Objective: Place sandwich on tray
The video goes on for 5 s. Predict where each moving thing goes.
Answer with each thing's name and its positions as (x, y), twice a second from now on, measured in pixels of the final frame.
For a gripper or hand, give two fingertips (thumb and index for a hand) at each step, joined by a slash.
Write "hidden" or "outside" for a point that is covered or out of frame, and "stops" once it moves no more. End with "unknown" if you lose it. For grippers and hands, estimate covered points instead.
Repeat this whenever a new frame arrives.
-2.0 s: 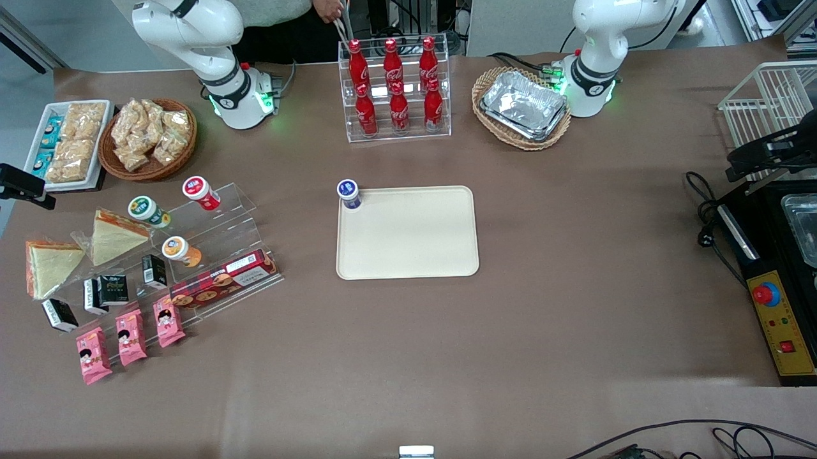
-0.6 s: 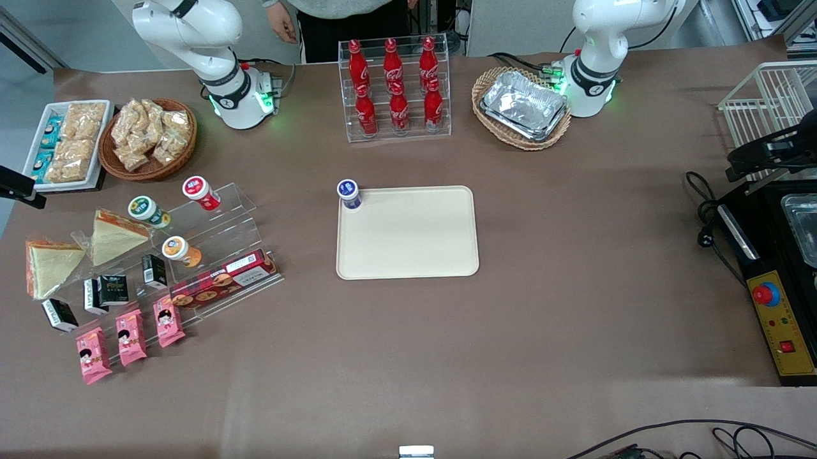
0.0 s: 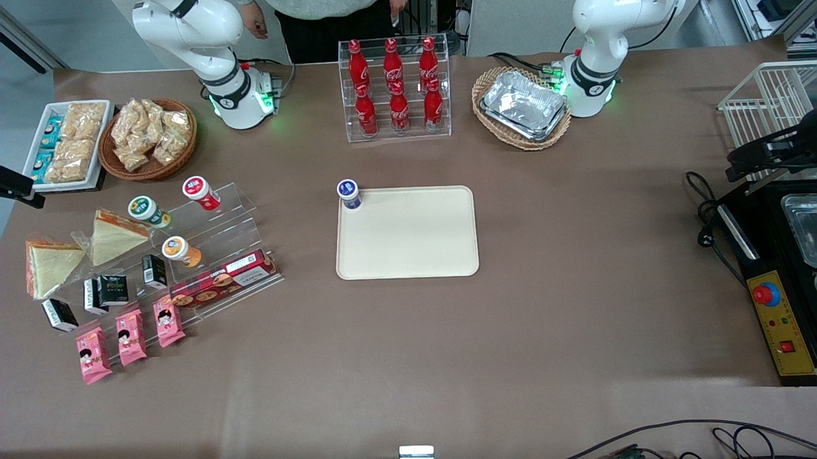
black robot gripper: (43, 204)/(40, 198) (22, 198)/(18, 192) (10, 193)/(7, 186) (3, 191)/(1, 185) outside outside outside outside outside (14, 251)/(10, 248) (34, 262)/(28, 258)
human hand on the left: (266, 27)/(264, 38) (269, 31)/(269, 42) (279, 31)/(277, 42) (263, 24)/(261, 34) (269, 24)/(267, 34) (271, 20)/(271, 29) (267, 12)/(269, 20) (277, 11)/(279, 20) (303, 19)/(297, 29) outside outside

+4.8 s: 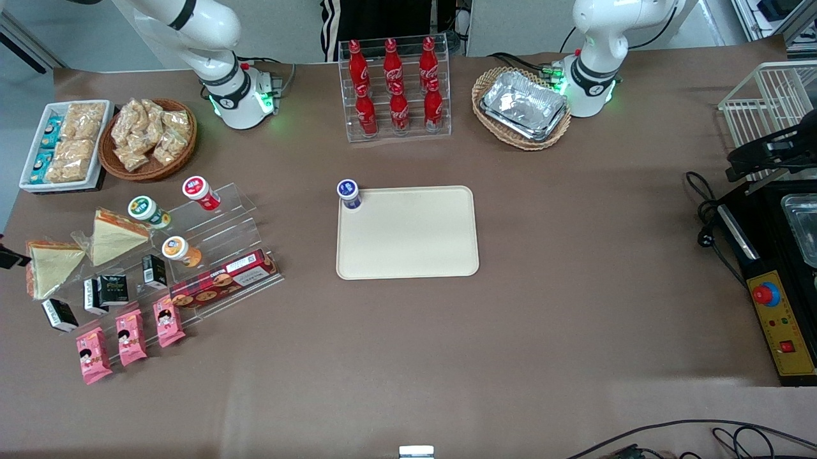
wrapped triangular sandwich: (52, 268) (52, 268) (52, 268) (52, 268) (49, 269) (39, 262) (37, 252) (61, 251) (103, 245) (164, 235) (242, 226)
black robot gripper: (31, 261)/(24, 258) (43, 262)/(36, 258) (54, 262)/(46, 259) (54, 261)/(47, 258) (49, 260)/(44, 257) (35, 252)/(31, 247) (30, 239)/(26, 234) (54, 234)/(50, 229) (94, 226)/(90, 221) (147, 218)/(146, 211) (220, 215)/(223, 207)

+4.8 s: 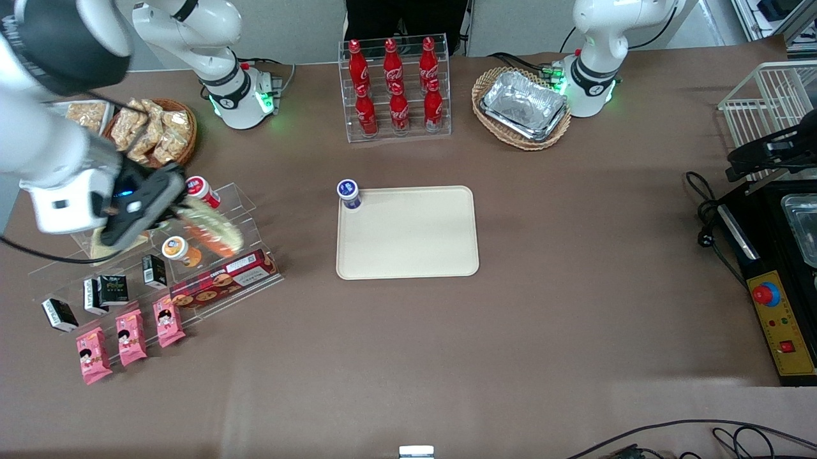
wrapped triangular sandwich: (209, 227) (279, 225) (350, 223) (383, 237) (397, 240) (405, 244) stops
black robot gripper: (186, 212)/(188, 204) (259, 218)/(264, 211) (332, 225)/(340, 219) (373, 240)/(379, 232) (391, 245)/(397, 237) (401, 247)/(406, 240) (403, 251)/(409, 243) (401, 257)/(413, 243) (388, 269)/(412, 247) (326, 255)/(347, 232) (238, 225)/(249, 203)

